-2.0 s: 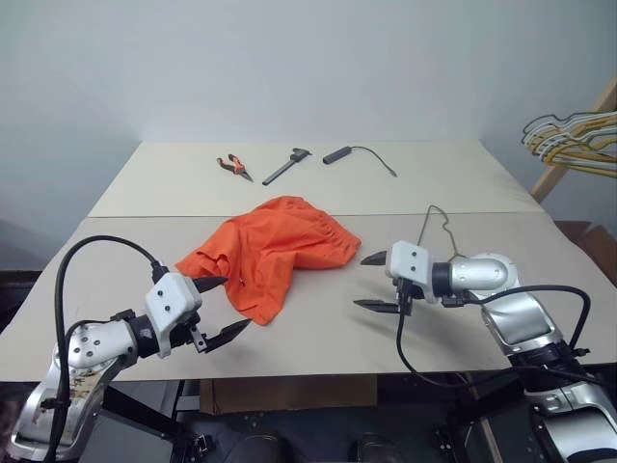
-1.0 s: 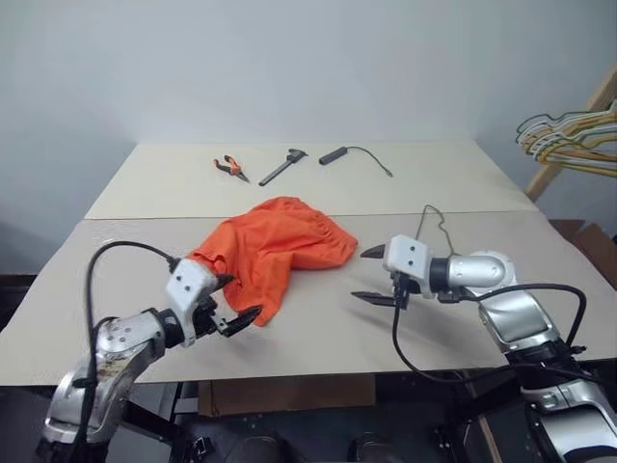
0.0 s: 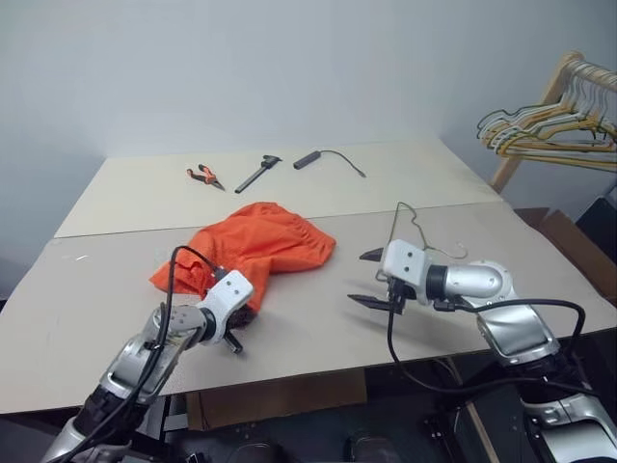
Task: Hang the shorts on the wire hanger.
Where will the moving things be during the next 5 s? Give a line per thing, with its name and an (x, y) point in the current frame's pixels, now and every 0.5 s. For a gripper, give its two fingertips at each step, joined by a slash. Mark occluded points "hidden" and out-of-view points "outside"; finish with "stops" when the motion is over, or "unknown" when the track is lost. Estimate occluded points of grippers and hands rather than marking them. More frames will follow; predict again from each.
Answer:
orange shorts: (243, 257) (239, 260) (235, 266) (231, 270) (231, 270) (266, 288) (263, 251) (255, 229) (258, 264) (256, 293) (253, 305)
green wire hanger: (413, 244) (411, 243) (409, 242) (407, 241) (407, 241) (407, 241) (418, 242) (411, 240) (398, 240) (404, 242) (404, 242)
left gripper: (250, 311)/(255, 315) (232, 312)/(235, 316) (217, 318)/(217, 323) (205, 323)/(204, 328) (203, 321)/(202, 326) (199, 319)/(198, 323) (185, 205)/(185, 209) (163, 212)/(163, 217) (171, 324)/(170, 329) (176, 397)/(176, 402) (162, 357)/(161, 413)
right gripper: (359, 258)/(347, 295) (345, 253)/(338, 289) (327, 246)/(326, 282) (315, 244)/(318, 272) (322, 262)/(322, 268) (378, 308)/(378, 313) (326, 205)/(326, 209) (338, 205)/(338, 210) (347, 287)/(347, 292) (357, 324)/(358, 329) (370, 277)/(379, 325)

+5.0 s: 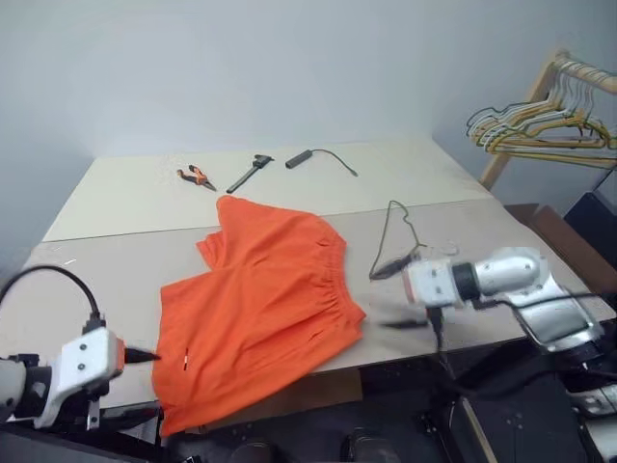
orange shorts: (253, 305) (250, 308) (246, 310) (242, 311) stops
green wire hanger: (404, 242) (402, 240) (396, 239) (391, 239) (384, 234) (373, 212) (320, 170) (286, 159) (273, 153) (240, 132) (212, 117)
left gripper: (162, 357)/(161, 413) (228, 290)/(240, 341) (233, 289)/(244, 340) (238, 287)/(248, 339) (241, 278)/(253, 327) (240, 237)/(262, 271) (248, 175)/(268, 181) (260, 146)/(268, 144) (247, 148)/(252, 147) (215, 133)/(220, 132) (186, 122)/(191, 121)
right gripper: (370, 277)/(379, 325) (345, 257)/(353, 265) (351, 257)/(359, 266) (357, 258)/(365, 267) (364, 256)/(368, 262) (364, 245)/(368, 251) (330, 220)/(332, 224) (307, 220)/(308, 224) (316, 225)/(317, 231) (332, 234)/(335, 243) (336, 238)/(342, 250)

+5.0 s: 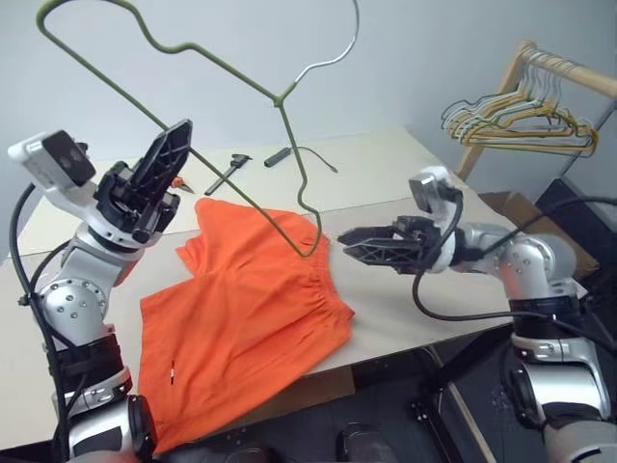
green wire hanger: (212, 117) (222, 122) (228, 130) (289, 173) (370, 251) (402, 288) (403, 286) (395, 285) (390, 284) (383, 283) (362, 267)
left gripper: (186, 122)/(191, 121) (197, 126)/(201, 125) (197, 133)/(203, 130) (223, 183)/(233, 193) (234, 240)/(246, 272) (243, 264)/(255, 306) (247, 267)/(259, 309) (248, 271)/(259, 313) stops
right gripper: (336, 238)/(342, 250) (307, 243)/(306, 255) (295, 247)/(293, 252) (334, 272)/(334, 275) (402, 321)/(402, 325) (428, 341)/(428, 345) (425, 336)/(425, 340) (415, 333)/(415, 337) (412, 333)/(412, 337) (408, 332)/(408, 336) (389, 313)/(389, 316)

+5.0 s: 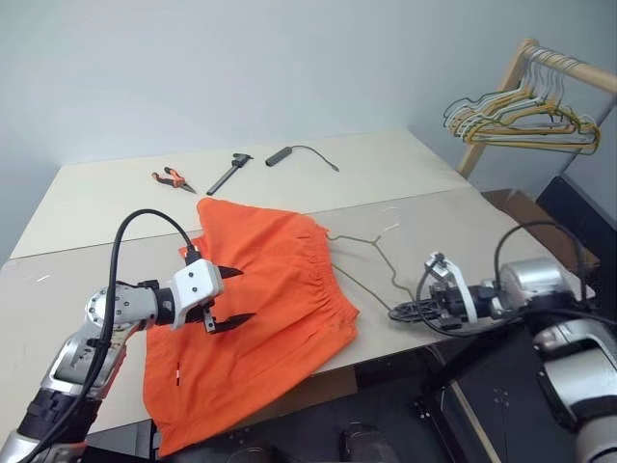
orange shorts: (243, 312) (247, 307) (254, 298) (242, 299) (231, 310) (227, 314) (224, 318) (223, 317) (218, 318) (225, 317) (235, 315)
green wire hanger: (362, 267) (349, 255) (332, 236) (298, 225) (272, 227) (264, 236) (259, 245) (253, 231) (255, 219) (250, 220) (246, 226)
left gripper: (244, 272)/(255, 313) (243, 274)/(256, 315) (237, 247)/(254, 289) (201, 167)/(224, 215) (207, 197)/(213, 240) (212, 227)/(216, 246) (217, 250)/(219, 254) (206, 235)/(207, 239) (212, 226)/(212, 230) (205, 228)/(205, 232) (200, 234)/(200, 238)
right gripper: (389, 313)/(389, 316) (374, 298)/(375, 302) (361, 287)/(361, 290) (342, 274)/(342, 277) (328, 267)/(328, 271) (327, 272)/(327, 276) (326, 276)/(326, 280) (340, 238)/(331, 268) (341, 263)/(324, 287) (331, 263)/(317, 280) (332, 261)/(325, 271)

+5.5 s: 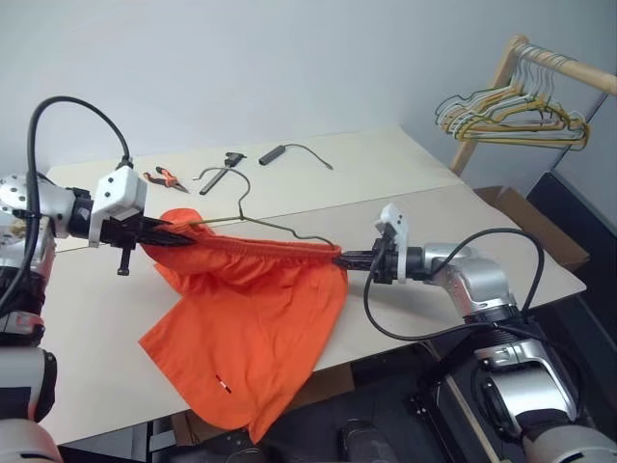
orange shorts: (245, 313) (249, 312) (256, 309) (260, 303) (262, 302) (267, 300) (272, 298) (273, 296) (283, 284) (338, 254) (426, 247)
green wire hanger: (242, 231) (245, 238) (253, 240) (256, 232) (257, 229) (260, 229) (262, 229) (271, 224) (296, 208) (384, 173) (489, 178)
left gripper: (195, 240)/(195, 244) (196, 245)/(196, 249) (203, 243)/(203, 246) (208, 233)/(208, 237) (212, 228)/(212, 232) (217, 230)/(217, 234) (223, 231)/(223, 235) (217, 207)/(221, 223) (202, 176)/(218, 209) (206, 151)/(231, 188) (231, 135)/(260, 171)
right gripper: (333, 258)/(333, 262) (339, 258)/(339, 262) (340, 253)/(340, 257) (328, 240)/(328, 245) (324, 238)/(323, 247) (322, 234)/(319, 248) (319, 230)/(314, 249) (322, 241)/(320, 251) (337, 239)/(337, 243) (401, 216)/(402, 221) (472, 218)/(472, 222)

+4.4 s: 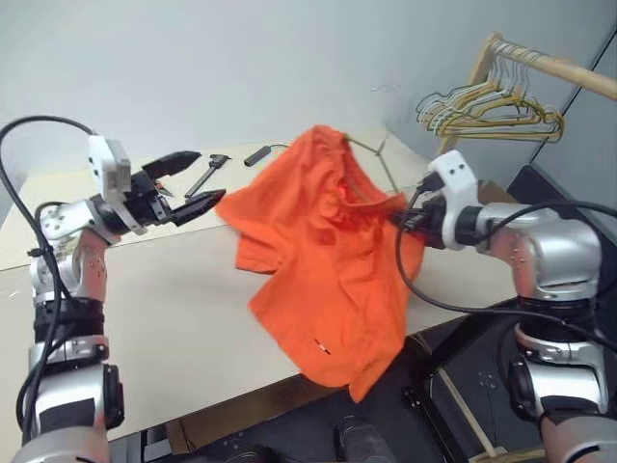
orange shorts: (325, 255) (420, 249) (468, 237) (516, 224) (525, 230) (530, 233) (534, 236) (539, 240) (535, 239) (580, 272) (606, 291)
green wire hanger: (366, 173) (489, 178) hidden hidden hidden hidden hidden hidden hidden hidden hidden
left gripper: (202, 153)/(227, 191) (230, 134)/(259, 171) (236, 138)/(265, 172) (242, 142)/(272, 173) (250, 146)/(279, 180) (251, 147)/(280, 182) (256, 150)/(283, 187) (260, 157)/(286, 196) (254, 174)/(280, 213) (209, 213)/(241, 243) (187, 257)/(223, 284)
right gripper: (389, 216)/(390, 221) (472, 218)/(472, 222) outside outside outside outside outside outside (508, 95)/(545, 114) (420, 144)/(410, 174) (350, 203)/(335, 241)

